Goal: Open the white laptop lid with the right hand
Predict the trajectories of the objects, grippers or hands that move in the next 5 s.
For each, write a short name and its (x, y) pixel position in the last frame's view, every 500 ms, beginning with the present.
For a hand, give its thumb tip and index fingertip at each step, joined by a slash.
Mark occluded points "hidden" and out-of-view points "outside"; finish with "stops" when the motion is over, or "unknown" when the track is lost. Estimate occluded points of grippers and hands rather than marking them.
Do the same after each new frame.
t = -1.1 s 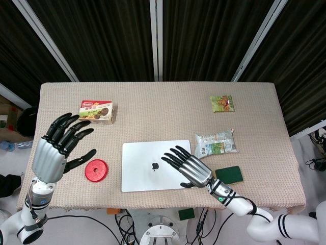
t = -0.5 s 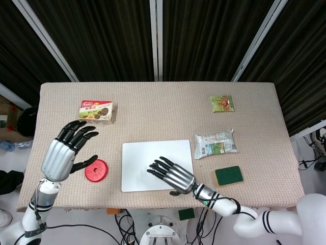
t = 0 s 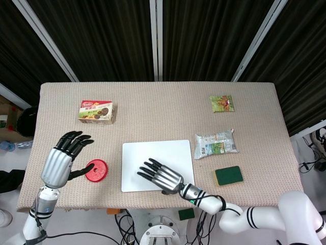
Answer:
white laptop: (157, 166) (157, 162) (154, 156) (153, 149) (153, 145) (153, 144) stops
left robot hand: (94, 165)/(94, 141) (94, 165)/(94, 141) (93, 166)/(93, 143) (88, 174)/(88, 151) (89, 185)/(92, 165) (106, 184)/(113, 165) (112, 181)/(120, 163) (116, 180)/(123, 162) (116, 181)/(124, 163) stops
right robot hand: (162, 192)/(137, 173) (159, 188)/(136, 170) (154, 181)/(134, 167) (153, 172)/(134, 158) (153, 164)/(136, 150) (152, 161)/(135, 147) (150, 160)/(134, 147) (149, 160)/(133, 148) (149, 158)/(132, 145) (149, 150)/(133, 135) (151, 136)/(135, 120)

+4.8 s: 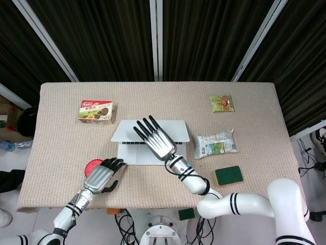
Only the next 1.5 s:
white laptop: (151, 142) (152, 142) (151, 134) (151, 129)
right robot hand: (150, 143)/(133, 127) (153, 126)/(138, 109) (162, 109)/(150, 89) (171, 99)/(163, 80)

